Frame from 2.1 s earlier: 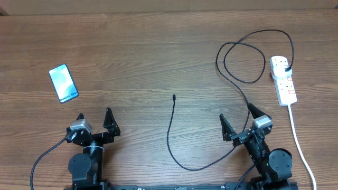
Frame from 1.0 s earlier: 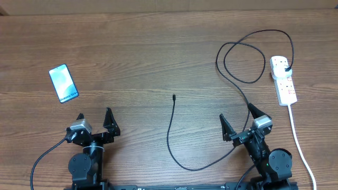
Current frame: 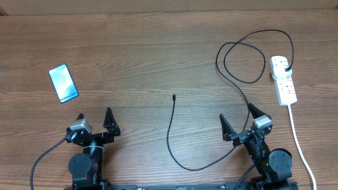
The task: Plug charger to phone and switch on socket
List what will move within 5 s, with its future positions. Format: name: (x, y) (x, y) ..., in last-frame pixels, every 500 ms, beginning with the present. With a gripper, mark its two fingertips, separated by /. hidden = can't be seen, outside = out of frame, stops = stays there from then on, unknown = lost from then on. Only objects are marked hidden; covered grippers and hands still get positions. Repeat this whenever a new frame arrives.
robot's left gripper: (83, 114)/(108, 109) (81, 115)/(107, 109) (83, 115)/(109, 110) (61, 115)/(91, 104) (22, 100)/(58, 84) (16, 98)/(45, 81) (32, 92)/(58, 79) (43, 96)/(66, 83) (54, 93)/(77, 83) (54, 88)/(76, 76) (52, 89)/(72, 76)

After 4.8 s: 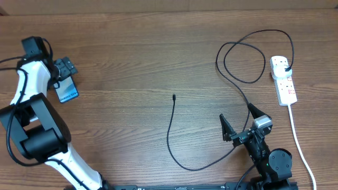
blue-screen Galaxy smartphone: (63, 83) (63, 83) (63, 83) (63, 84) (64, 84) (64, 84) (81, 71) (122, 73) (163, 75) (152, 62) (152, 71)
robot's left gripper: (50, 85)/(71, 72) (54, 90)/(74, 77) (54, 91)/(74, 79) (56, 90)/(74, 80) (57, 90)/(73, 81) (57, 90)/(73, 81) (75, 72)/(91, 66) (149, 63)/(166, 63) (153, 75)/(171, 73) (143, 65)/(162, 63) (143, 74)/(162, 72)

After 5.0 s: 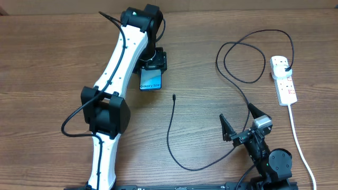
blue-screen Galaxy smartphone: (152, 71) (152, 74) (152, 77) (153, 74) (154, 73) (155, 73) (155, 73) (155, 72) (155, 73) (158, 77) (172, 75)
robot's left gripper: (143, 74)/(162, 72) (148, 83)/(166, 79) (145, 82)/(163, 78) (146, 80)/(163, 75) (147, 79)/(164, 73) (149, 78)/(165, 73) (149, 78)/(166, 71) (150, 77)/(166, 69) (150, 77)/(166, 69) (148, 79)/(170, 68) (134, 65)/(159, 54)
robot's right gripper: (222, 115)/(248, 105) (222, 115)/(248, 105) (222, 115)/(248, 105) (217, 121)/(223, 117) (197, 115)/(208, 117) (166, 89)/(181, 98) (158, 80)/(168, 89) (160, 78)/(164, 81) (162, 80)/(163, 81) (163, 82)/(163, 82) (187, 74)/(187, 74)

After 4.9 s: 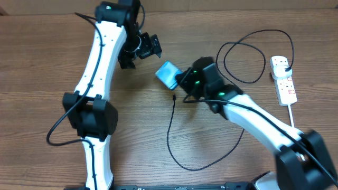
blue-screen Galaxy smartphone: (170, 75) (182, 72) (189, 66) (180, 60) (163, 59) (155, 64) (154, 62) (153, 60) (153, 61) (152, 64) (153, 74)
robot's left gripper: (136, 66)/(160, 55) (133, 68)/(158, 57) (140, 79)/(162, 71) (155, 83)/(164, 76) (151, 74)/(157, 65) (151, 67)/(151, 57) (152, 63)/(149, 55) (151, 63)/(150, 59) (151, 63)/(151, 61) (151, 62)/(151, 62) (150, 74)/(150, 74)
robot's right gripper: (180, 77)/(180, 77) (200, 71)/(200, 71) (199, 72)/(199, 72) (189, 63)/(189, 63) (176, 62)/(176, 62) (168, 67)/(168, 67) (168, 63)/(168, 63) (167, 64)/(167, 64) (168, 66)/(168, 66) (166, 68)/(170, 73) (191, 82)/(203, 87)

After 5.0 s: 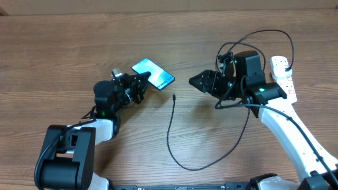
blue-screen Galaxy smartphone: (153, 74) (167, 69) (174, 66) (175, 68) (175, 70) (175, 70) (175, 70) (172, 69) (168, 69) (152, 64) (142, 62)
robot's left gripper: (150, 74)/(150, 74) (164, 64)/(164, 64) (171, 65)/(171, 65) (172, 68)/(172, 68) (172, 69)/(172, 68) (172, 69)/(172, 69) (172, 69)/(172, 69) (167, 67)/(167, 67) (167, 70)/(168, 70) (145, 63)/(145, 63) (140, 62)/(140, 62)
robot's right gripper: (191, 82)/(203, 87) (204, 96)/(220, 100) (211, 100)/(235, 106) (211, 100)/(235, 106) (211, 100)/(235, 106) (211, 100)/(235, 106) (211, 100)/(235, 106) (211, 100)/(235, 106) (208, 99)/(232, 105) (179, 99)/(203, 98) (169, 101)/(190, 97)

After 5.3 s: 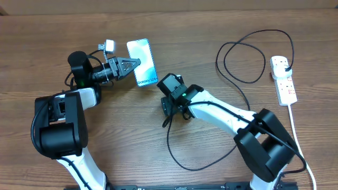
blue-screen Galaxy smartphone: (142, 62) (142, 62) (134, 60) (136, 63) (140, 64) (155, 60) (169, 55) (177, 51) (175, 50) stops
black charger cable connector: hidden hidden hidden hidden hidden hidden hidden (182, 87) (180, 81) (179, 76) (179, 75)
robot's left gripper: (140, 62)/(140, 62) (140, 62)/(140, 62) (132, 60)/(132, 60) (131, 61)/(131, 61) (139, 65)/(139, 65) (168, 66)/(168, 66) (176, 53)/(176, 53) (169, 49)/(169, 49) stops
robot's right gripper: (168, 106)/(184, 102) (170, 107)/(182, 103) (174, 105)/(177, 104) (179, 107)/(179, 107) (180, 94)/(180, 94) (198, 96)/(198, 96) (198, 98)/(198, 98) (184, 98)/(184, 98) (179, 92)/(179, 92) (181, 87)/(181, 87) (181, 86)/(181, 86)

